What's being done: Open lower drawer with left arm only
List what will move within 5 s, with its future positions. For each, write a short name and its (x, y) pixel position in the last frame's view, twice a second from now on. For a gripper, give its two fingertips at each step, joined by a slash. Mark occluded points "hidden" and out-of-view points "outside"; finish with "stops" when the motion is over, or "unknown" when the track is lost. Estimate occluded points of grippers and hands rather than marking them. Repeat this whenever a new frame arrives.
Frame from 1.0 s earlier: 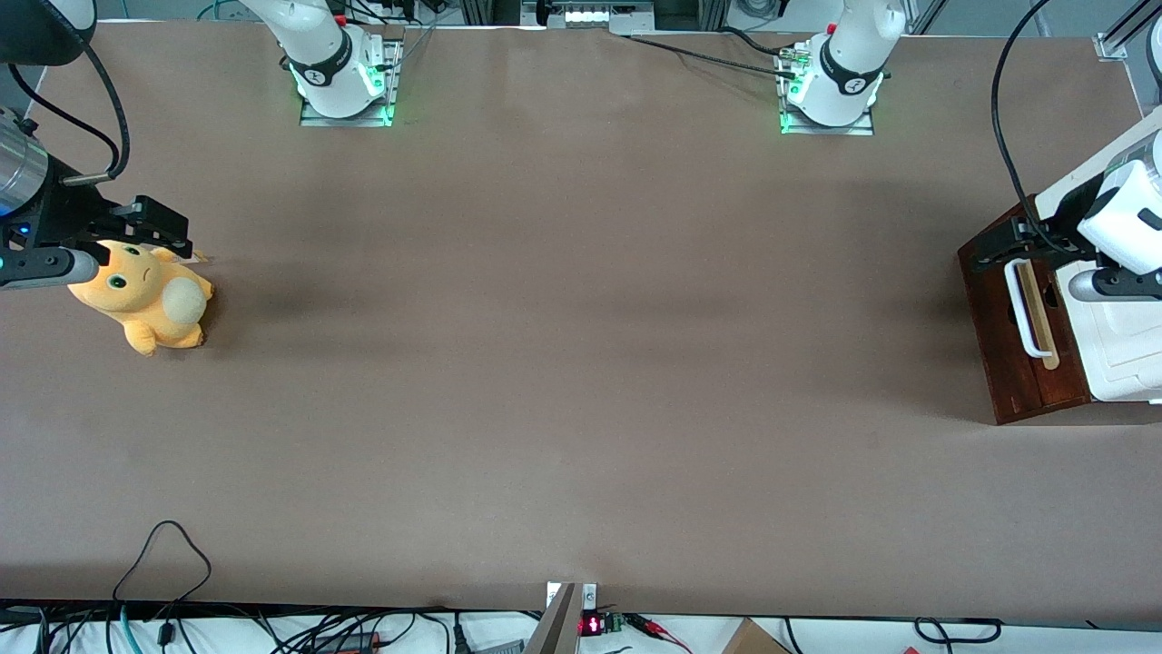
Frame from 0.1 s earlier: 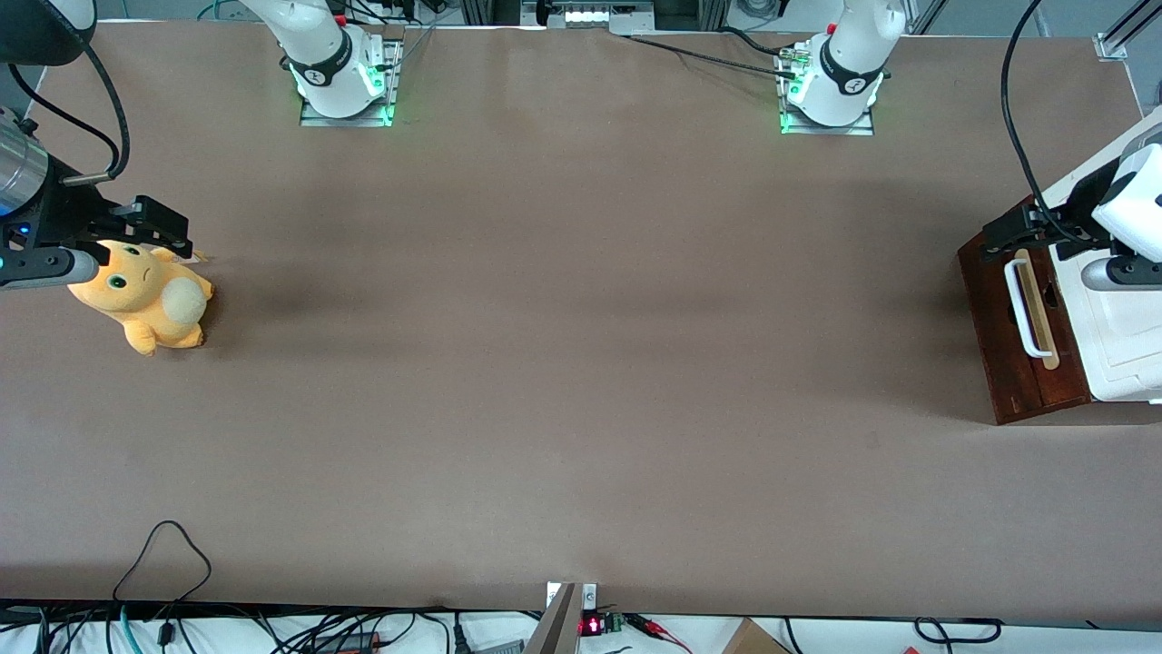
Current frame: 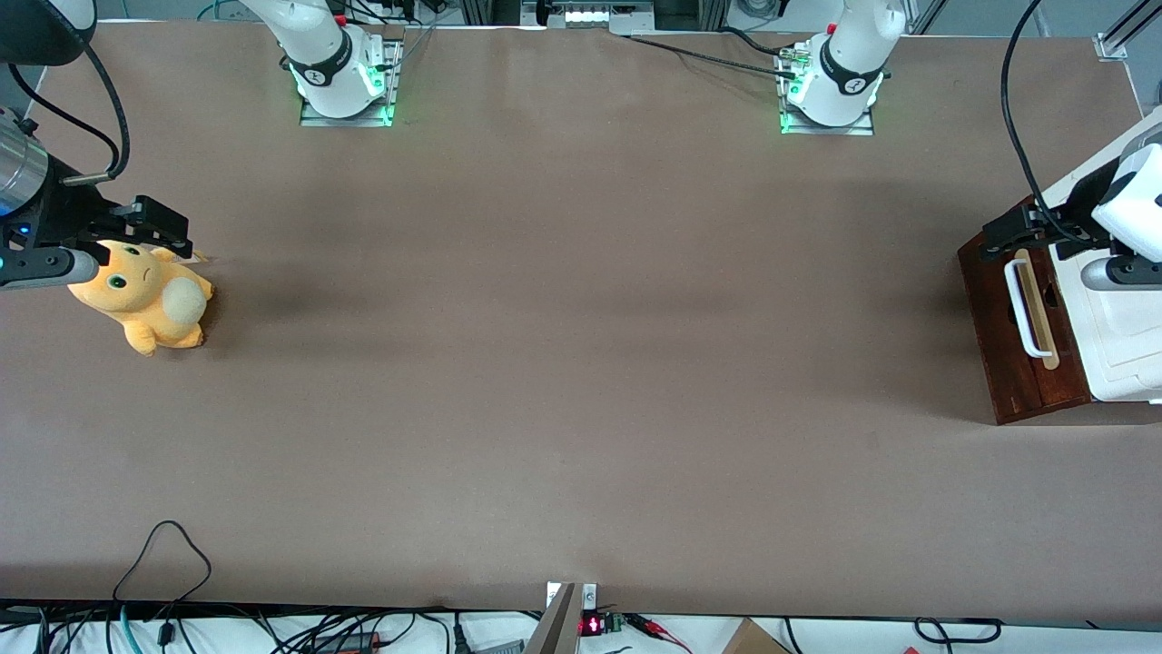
gripper: (983, 255)/(1055, 254) (974, 249)/(1046, 256) (984, 251)/(1060, 260) (989, 269)/(1075, 260) (974, 282)/(1040, 259) (972, 294)/(1017, 274) (1012, 324)/(1055, 310) (1012, 323)/(1048, 311) (1023, 317)/(1049, 308) stops

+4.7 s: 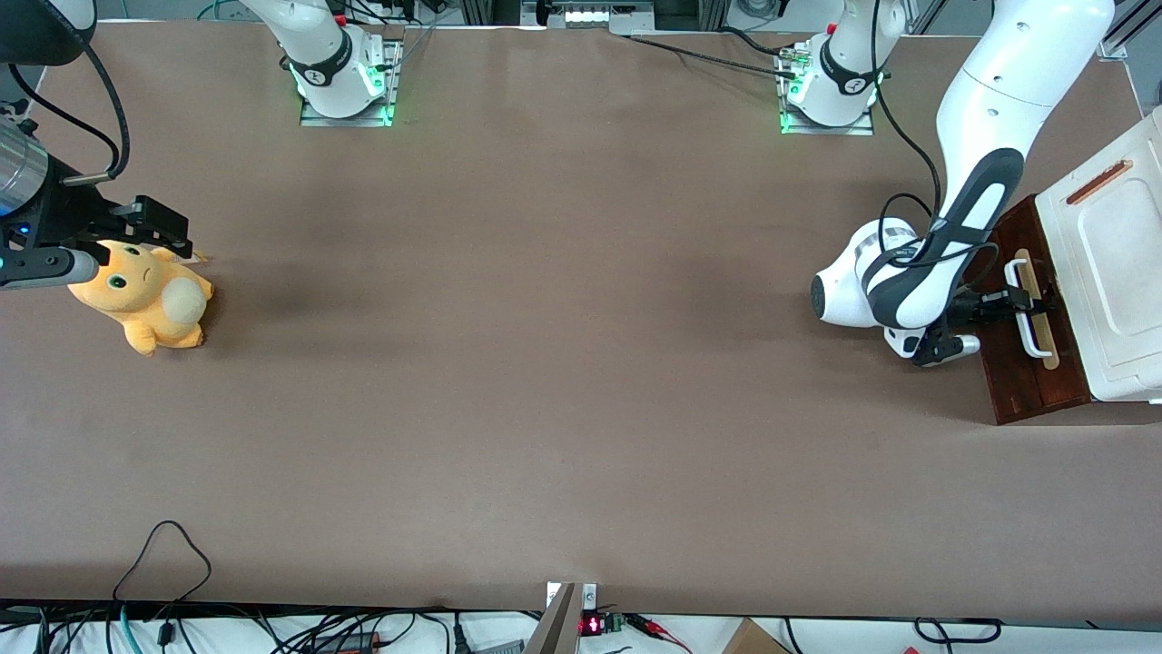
wooden drawer with white handle: (1082, 309) (1082, 309) (1082, 309) (1068, 309) (1037, 310) (1020, 311) stops
gripper: (1029, 314)/(1046, 307) (1033, 311)/(1044, 307) (1034, 311)/(1042, 308) (1026, 312)/(1034, 309) (982, 317)/(990, 314) (962, 319)/(969, 316) (942, 327)/(961, 320) (920, 331)/(960, 315) (882, 327)/(939, 314) (900, 294)/(972, 283) (951, 270)/(1023, 263)

